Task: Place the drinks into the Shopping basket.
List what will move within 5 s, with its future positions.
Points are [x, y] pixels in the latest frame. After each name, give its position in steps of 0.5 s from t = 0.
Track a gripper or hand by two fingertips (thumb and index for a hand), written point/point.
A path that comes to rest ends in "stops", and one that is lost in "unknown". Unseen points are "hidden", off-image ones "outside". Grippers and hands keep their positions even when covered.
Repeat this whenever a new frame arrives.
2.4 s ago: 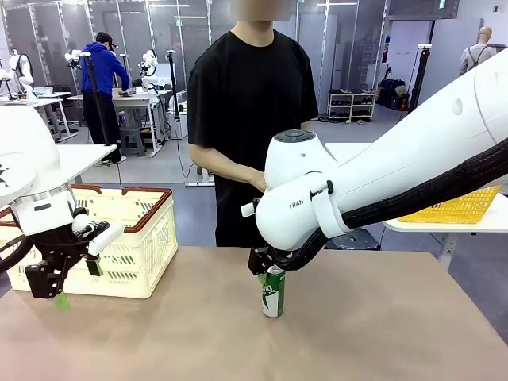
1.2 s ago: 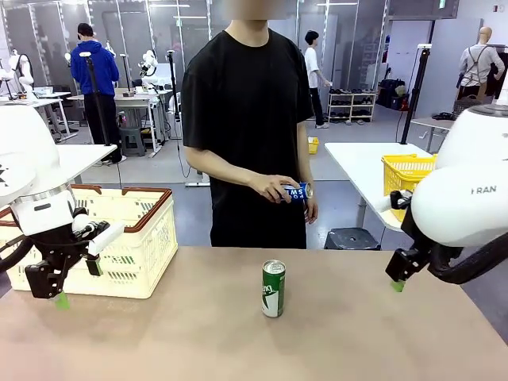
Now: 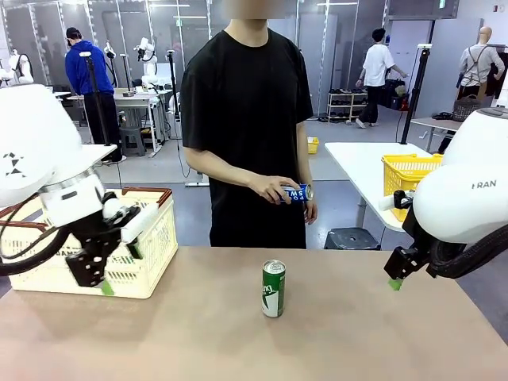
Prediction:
blue Pocari Sweat can: [291, 193] [294, 236] [297, 272] [294, 281] stops
blue Pocari Sweat can: hidden hidden hidden hidden hidden hidden hidden hidden [372, 141] [312, 161] [277, 173]
hand on the left: [289, 190]/[300, 188] [292, 229]/[303, 233] [293, 263]/[305, 271] [292, 258]/[303, 268] [285, 235]/[290, 242] [274, 237]/[277, 244] [263, 239]/[263, 247] outside outside outside outside
hand on the right: [306, 217]/[309, 224] [306, 215]/[309, 221] [307, 214]/[310, 219] [312, 212]/[315, 217] [320, 212]/[322, 217] [382, 181]/[394, 182] [425, 169]/[441, 167] [410, 152]/[424, 148] [370, 137]/[384, 135] [316, 157]/[322, 163] [283, 169]/[286, 180]
robot's left gripper: [113, 292]/[141, 258] [184, 267]/[203, 235] [230, 268]/[243, 239] [210, 265]/[225, 234] [145, 290]/[166, 253] [143, 300]/[166, 262] [186, 284]/[209, 250] [232, 269]/[254, 239] [256, 266]/[276, 240] [266, 267]/[286, 244] [266, 268]/[286, 244]

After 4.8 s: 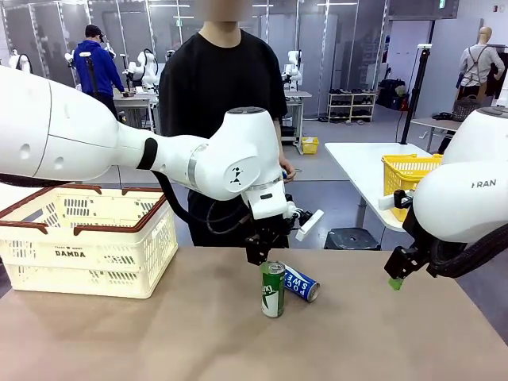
green soda can: [273, 289] [273, 289] [273, 289] [273, 289] [273, 288] [274, 288] [271, 283] [257, 249] [224, 202] [210, 194] [197, 185]
blue Pocari Sweat can: [277, 173] hidden hidden hidden [291, 175] [306, 177] [320, 178] [328, 179] [329, 180] [322, 179] [314, 177]
hand on the left: outside outside outside outside outside [303, 173]/[312, 185] [316, 172]/[326, 186] [324, 173]/[335, 187] [325, 174]/[335, 188] [317, 173]/[327, 187] [310, 171]/[320, 187]
hand on the right: [283, 169]/[286, 180] outside outside outside [296, 165]/[301, 182] [308, 167]/[316, 184] [322, 168]/[329, 186] [331, 169]/[337, 187] [332, 170]/[338, 189] [323, 170]/[330, 187] [314, 169]/[323, 186]
robot's left gripper: [266, 267]/[286, 244] [267, 275]/[287, 252] [264, 282]/[285, 261] [265, 287]/[284, 267] [270, 285]/[280, 275] [267, 287]/[280, 274] [267, 286]/[280, 274] [251, 249]/[265, 237] [208, 194]/[222, 181] [181, 176]/[194, 164] [187, 182]/[201, 170]

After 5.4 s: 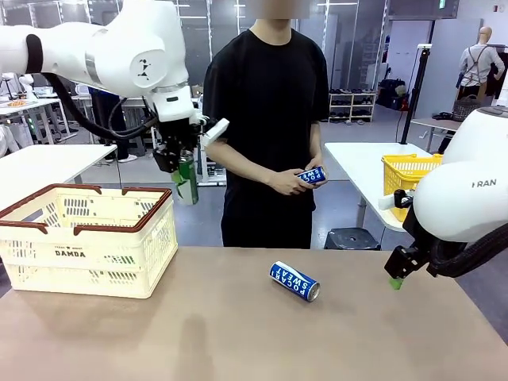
green soda can: [186, 178] [148, 178] [109, 179] [80, 194] [68, 216] [68, 226] [69, 232] [69, 237] stops
blue Pocari Sweat can: [309, 176] [307, 175] [305, 174] [302, 172] [299, 172] [294, 172] [297, 172] [300, 171] [307, 171] [317, 171] [321, 172]
hand on the left: [304, 171]/[314, 187] [301, 170]/[310, 185] [299, 169]/[307, 184] [295, 168]/[304, 183] [292, 169]/[301, 182] [287, 169]/[295, 182] [290, 168]/[299, 181] [292, 168]/[302, 180] [300, 167]/[309, 179] [310, 167]/[318, 179] [314, 167]/[322, 181]
hand on the right: [307, 168]/[317, 185] [306, 167]/[316, 184] [304, 165]/[314, 183] [302, 164]/[312, 180] [298, 164]/[308, 179] [293, 164]/[304, 179] [296, 163]/[306, 179] [299, 162]/[309, 178] [306, 162]/[315, 178] [316, 162]/[326, 178] [320, 163]/[329, 179]
robot's left gripper: [178, 179]/[190, 167] [131, 158]/[139, 146] [93, 167]/[101, 156] [73, 194]/[81, 182] [59, 218]/[68, 207] [58, 228]/[67, 217] [56, 233]/[67, 221] [61, 240]/[73, 229] [60, 240]/[73, 229] [54, 242]/[75, 225] [54, 238]/[74, 221]

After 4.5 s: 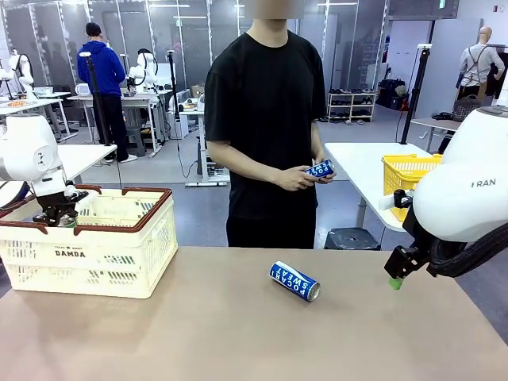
blue Pocari Sweat can: [317, 171] [321, 172] [313, 174] [305, 173] [302, 172] [303, 171] [311, 171] [321, 169] [326, 168] [324, 168] [319, 169]
hand on the left: [310, 167]/[318, 179] [314, 167]/[322, 181] [306, 169]/[314, 182] [298, 169]/[307, 183] [294, 168]/[304, 182] [295, 167]/[305, 180] [304, 166]/[314, 179] [314, 164]/[323, 177] [318, 163]/[328, 177] [317, 162]/[327, 177] [314, 163]/[323, 177]
hand on the right: [316, 162]/[326, 178] [320, 163]/[329, 179] [312, 164]/[321, 181] [305, 164]/[314, 180] [301, 164]/[311, 180] [303, 163]/[313, 179] [310, 162]/[320, 178] [320, 160]/[330, 176] [325, 160]/[335, 175] [324, 160]/[333, 175] [320, 160]/[329, 176]
robot's left gripper: [54, 242]/[75, 225] [54, 238]/[74, 221] [54, 239]/[75, 222] [54, 238]/[75, 221] [49, 222]/[71, 204] [54, 199]/[76, 180] [85, 204]/[112, 183] [67, 249]/[105, 229] [65, 265]/[106, 245] [73, 261]/[112, 240] [149, 234]/[180, 211]

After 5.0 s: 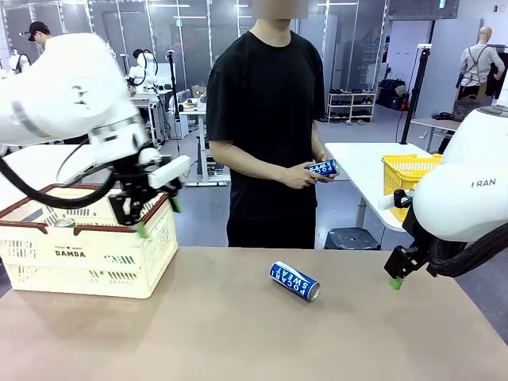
blue Pocari Sweat can: [294, 281] [294, 281] [294, 281] [294, 281] [294, 281] [294, 281] [294, 281] [293, 282] [291, 284] [291, 285] [285, 249]
robot's left gripper: [149, 234]/[180, 211] [222, 234]/[247, 216] [253, 249]/[276, 233] [268, 262]/[290, 246] [278, 271]/[300, 255] [278, 278]/[300, 263] [277, 285]/[299, 270] [279, 286]/[297, 274] [285, 285]/[293, 280] [282, 287]/[295, 278] [279, 249]/[292, 240]

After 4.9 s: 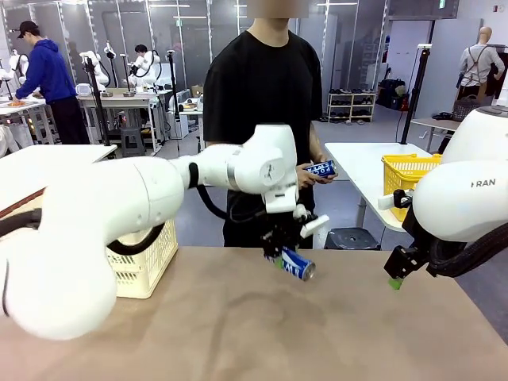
blue Pocari Sweat can: [290, 261] [268, 199] [212, 156] [140, 177] [105, 190] [104, 193] [108, 193] [112, 197] [117, 213] [120, 220] [118, 233]
blue Pocari Sweat can: [318, 170] [314, 171] [310, 171] [308, 171] [304, 171] [304, 171] [306, 171] [307, 172] [311, 173] [321, 173] [319, 173]
hand on the left: [311, 164]/[321, 178] [306, 166]/[317, 179] [303, 166]/[314, 179] [300, 166]/[310, 180] [297, 166]/[307, 180] [296, 166]/[307, 180] [298, 165]/[308, 180] [299, 166]/[310, 180] [304, 169]/[314, 180] [314, 169]/[324, 180] [313, 169]/[323, 181]
hand on the right: [318, 161]/[328, 177] [314, 162]/[322, 179] [310, 162]/[319, 179] [308, 162]/[316, 179] [304, 163]/[313, 179] [304, 163]/[313, 179] [306, 163]/[315, 179] [307, 163]/[316, 180] [310, 164]/[320, 180] [321, 164]/[329, 179] [319, 164]/[328, 179]
robot's left gripper: [281, 260]/[294, 251] [261, 207]/[275, 197] [198, 162]/[214, 153] [121, 186]/[136, 174] [95, 200]/[108, 187] [96, 202]/[108, 189] [102, 201]/[113, 190] [106, 204]/[115, 194] [111, 219]/[119, 209] [115, 227]/[123, 217] [115, 241]/[123, 231]

